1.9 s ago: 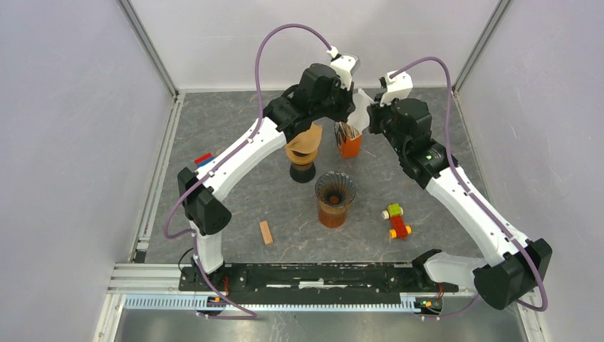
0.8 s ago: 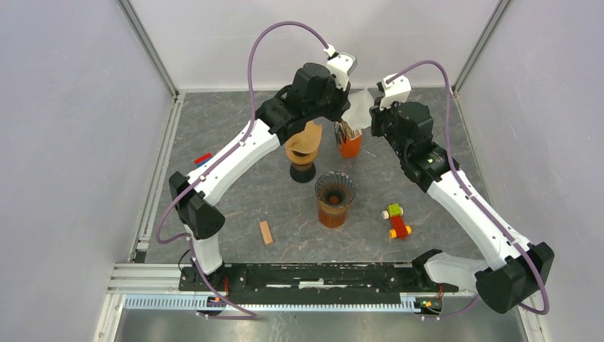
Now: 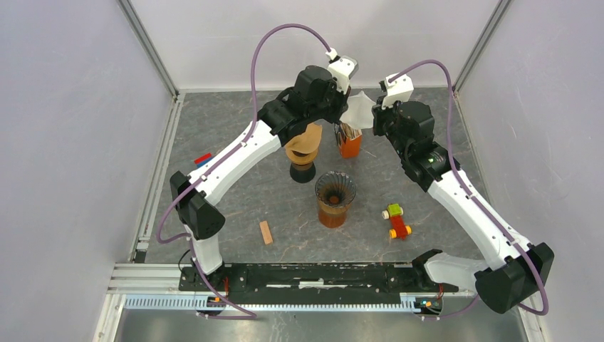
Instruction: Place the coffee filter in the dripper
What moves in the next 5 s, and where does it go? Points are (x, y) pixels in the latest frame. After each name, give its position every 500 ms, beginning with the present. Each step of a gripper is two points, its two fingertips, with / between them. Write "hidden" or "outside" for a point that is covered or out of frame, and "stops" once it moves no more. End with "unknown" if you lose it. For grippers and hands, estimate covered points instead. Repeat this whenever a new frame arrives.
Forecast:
white paper coffee filter: (359, 111) (362, 111) (364, 112) (365, 113) (366, 113) (364, 114) (358, 122) (356, 129) (355, 137) (353, 145) (352, 153)
robot's left gripper: (347, 107)/(347, 107) (342, 104)/(355, 112) (349, 103)/(367, 114) (353, 106)/(367, 114) (358, 109)/(359, 109) (360, 108)/(360, 108) (357, 117)/(357, 117) (356, 124)/(356, 124) (356, 129)/(356, 129) (351, 142)/(351, 142) (351, 152)/(351, 152)
robot's right gripper: (375, 108)/(375, 108) (373, 108)/(373, 108) (372, 108)/(372, 108) (372, 110)/(372, 110) (377, 109)/(377, 109) (375, 111)/(375, 111) (363, 114)/(374, 108) (363, 115)/(379, 103) (361, 120)/(376, 105) (360, 131)/(374, 109) (356, 138)/(369, 112)

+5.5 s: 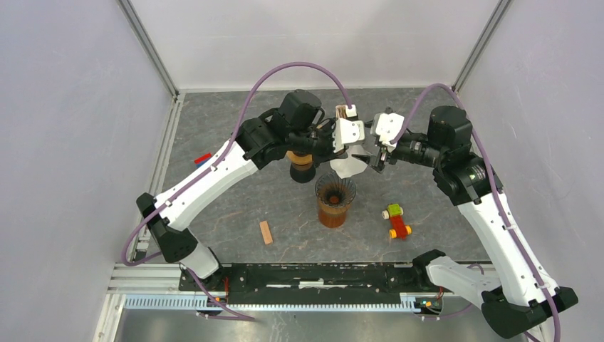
white paper coffee filter: (350, 162) (347, 164) (348, 165) (345, 153) (352, 152) (347, 151) (345, 145) (347, 140) (350, 135) (353, 137) (355, 141)
robot's left gripper: (348, 156)/(348, 156) (348, 159)/(348, 159) (349, 160)/(349, 160) (345, 149)/(345, 149) (347, 147)/(347, 147) (347, 147)/(347, 147) (348, 147)/(348, 147) (347, 141)/(347, 141) (346, 137)/(346, 137) stops
robot's right gripper: (353, 153)/(361, 125) (351, 156)/(357, 129) (352, 151)/(357, 132) (358, 140)/(360, 134) (357, 137)/(362, 127) (359, 135)/(368, 117) (355, 144)/(366, 124) (355, 139)/(368, 118) (352, 134)/(364, 116) (355, 130)/(370, 115) (359, 130)/(374, 115)

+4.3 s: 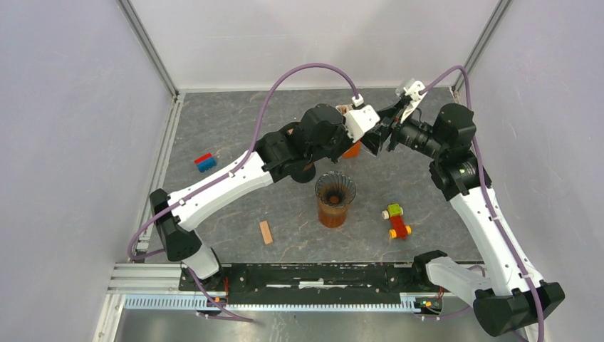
white paper coffee filter: (353, 135) (354, 140) (357, 142) (360, 142) (366, 128) (371, 114) (373, 114) (376, 118) (375, 125) (376, 128) (377, 132)
robot's left gripper: (349, 139)/(349, 139) (349, 136)/(349, 136) (352, 142)/(352, 142) (355, 135)/(355, 135) (350, 123)/(361, 136) (337, 115)/(358, 128) (349, 124)/(370, 134) (352, 125)/(374, 137) (350, 126)/(371, 141) (349, 122)/(371, 138) (360, 114)/(379, 132)
robot's right gripper: (354, 131)/(367, 115) (357, 131)/(371, 116) (364, 125)/(376, 111) (365, 126)/(370, 121) (368, 118)/(368, 118) (374, 108)/(374, 108) (374, 110)/(374, 110) (377, 112)/(377, 112) (375, 121)/(375, 121) stops

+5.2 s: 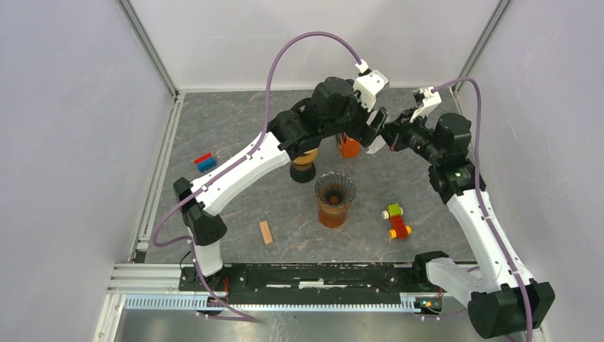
white paper coffee filter: (377, 135) (377, 140) (379, 141) (379, 141) (379, 141) (380, 141) (381, 142) (380, 142) (376, 144) (373, 146) (371, 147)
robot's left gripper: (363, 111)/(383, 130) (364, 108)/(384, 125) (365, 114)/(384, 130) (366, 113)/(386, 130) (367, 117)/(384, 132) (366, 121)/(383, 138) (366, 119)/(385, 138) (365, 119)/(383, 136) (363, 117)/(380, 132) (368, 121)/(380, 132) (376, 130)/(376, 130)

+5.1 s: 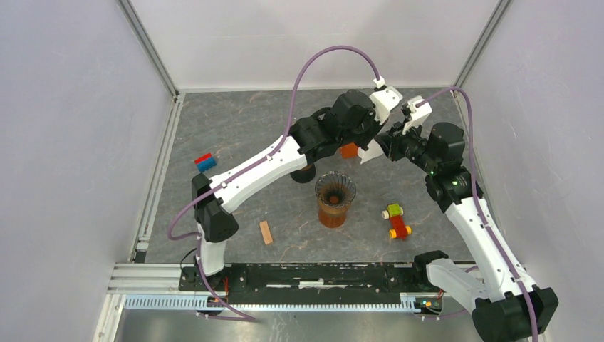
white paper coffee filter: (371, 147) (366, 140) (366, 132) (367, 135) (368, 138) (369, 141) (371, 145) (369, 147) (365, 147) (365, 151) (365, 153)
robot's left gripper: (376, 131)/(376, 131) (370, 125)/(370, 125) (367, 114)/(367, 114) (366, 118)/(366, 118) (365, 124)/(366, 124) (359, 114)/(373, 124) (357, 112)/(374, 133) (364, 120)/(372, 134) (361, 127)/(364, 135) (360, 124)/(366, 140) (364, 124)/(369, 143)
robot's right gripper: (376, 136)/(379, 134) (370, 140)/(381, 135) (369, 143)/(376, 140) (367, 141)/(370, 139) (374, 137)/(374, 137) (373, 141)/(373, 141) (371, 145)/(371, 145) (371, 146)/(371, 146) (370, 148)/(370, 148) (368, 151)/(368, 151) (367, 153)/(367, 153)

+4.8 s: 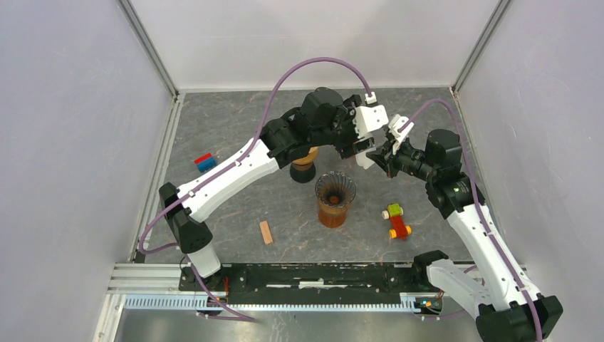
robot's left gripper: (359, 119)/(367, 144) (366, 133)/(367, 141) (362, 125)/(366, 140) (359, 115)/(368, 144) (364, 130)/(367, 147) (364, 136)/(365, 139) (362, 139)/(362, 139) (363, 135)/(363, 135) (364, 132)/(364, 132) (366, 132)/(366, 132) (357, 124)/(370, 132)
robot's right gripper: (367, 153)/(367, 153) (367, 154)/(367, 154) (367, 154)/(367, 154) (368, 154)/(368, 154) (368, 158)/(368, 158) (368, 158)/(368, 158) (372, 156)/(374, 154) (368, 155)/(377, 146) (374, 145)/(382, 139) (378, 140)/(382, 137) (375, 141)/(375, 141)

